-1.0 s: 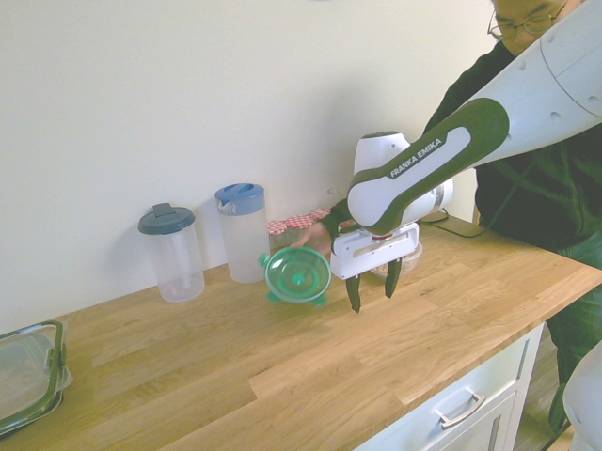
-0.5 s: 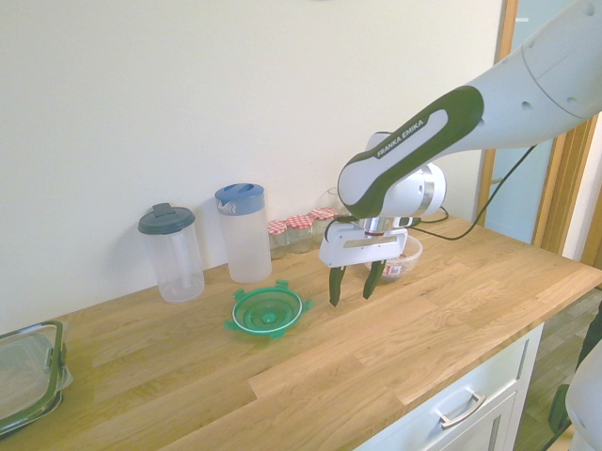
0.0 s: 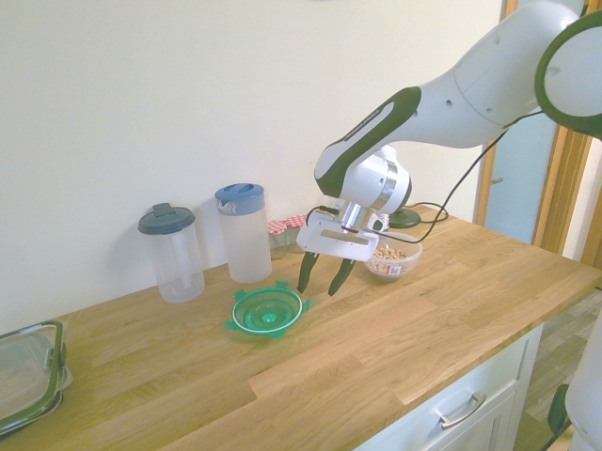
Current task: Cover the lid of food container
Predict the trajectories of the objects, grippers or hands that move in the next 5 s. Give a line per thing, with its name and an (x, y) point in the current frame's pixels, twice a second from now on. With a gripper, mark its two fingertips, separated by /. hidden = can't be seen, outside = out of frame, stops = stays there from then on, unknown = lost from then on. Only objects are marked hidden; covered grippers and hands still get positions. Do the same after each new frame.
green plastic lid: (268, 311) (268, 311) (268, 311) (267, 310) (265, 310) (262, 311) (265, 306) (299, 269) (333, 241) (366, 221) (399, 201)
robot gripper: (301, 293)/(330, 295) (281, 300)/(309, 305) (270, 299)/(299, 309) (261, 298)/(290, 313) (266, 302)/(287, 312) (272, 306)/(284, 311) (281, 303)/(286, 304) (311, 259)/(317, 256) (338, 228)/(343, 224) (362, 211)/(366, 206) (386, 193)/(389, 189)

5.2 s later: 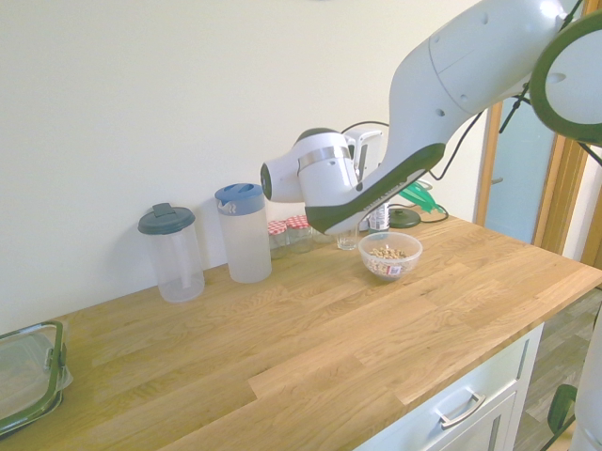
green plastic lid: (412, 193) (408, 207) (404, 220) (402, 225) (399, 230) (394, 233) (389, 239) (385, 243) (379, 246) (367, 246) (372, 248)
clear bowl of nuts: (389, 256) (389, 256) (389, 256) (389, 256) (389, 256) (387, 257) (385, 257) (382, 257) (379, 261) (368, 259) (372, 261)
robot gripper: (396, 186)/(398, 181) (391, 202)/(393, 197) (387, 216)/(389, 211) (384, 221)/(386, 216) (381, 226)/(383, 221) (375, 230)/(377, 225) (370, 237)/(372, 232) (367, 243)/(368, 238) (359, 252)/(368, 232) (345, 260)/(366, 230) (329, 254)/(357, 229)

